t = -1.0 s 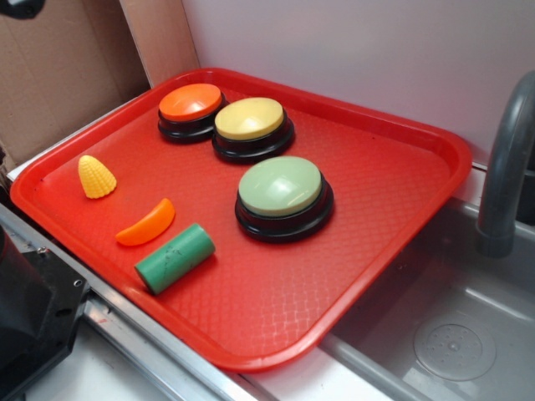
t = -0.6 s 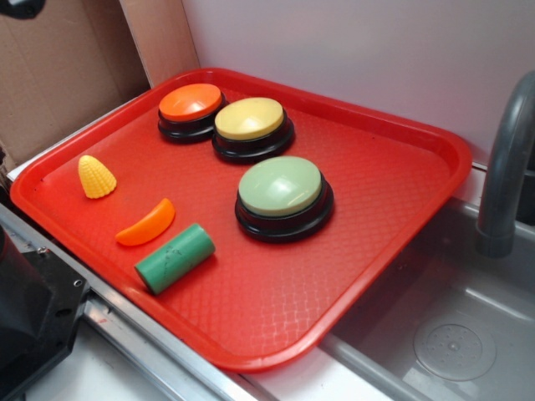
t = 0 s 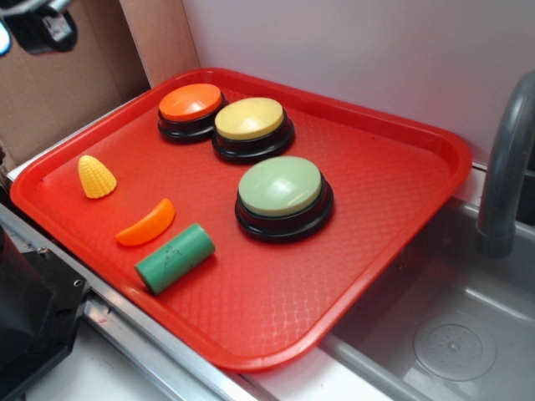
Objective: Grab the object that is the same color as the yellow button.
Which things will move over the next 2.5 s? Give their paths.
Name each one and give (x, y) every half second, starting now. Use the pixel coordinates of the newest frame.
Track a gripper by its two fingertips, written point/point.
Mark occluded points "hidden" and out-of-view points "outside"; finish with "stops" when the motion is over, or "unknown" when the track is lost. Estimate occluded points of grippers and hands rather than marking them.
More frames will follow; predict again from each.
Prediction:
yellow toy corn: (97, 177) (97, 177) (97, 177) (97, 177) (98, 176) (97, 123)
robot's right gripper: (12, 60)/(66, 54) (49, 111)/(109, 98) (62, 153)/(120, 141) (75, 182)/(130, 172) (87, 185)/(128, 178) (89, 144)/(128, 137)

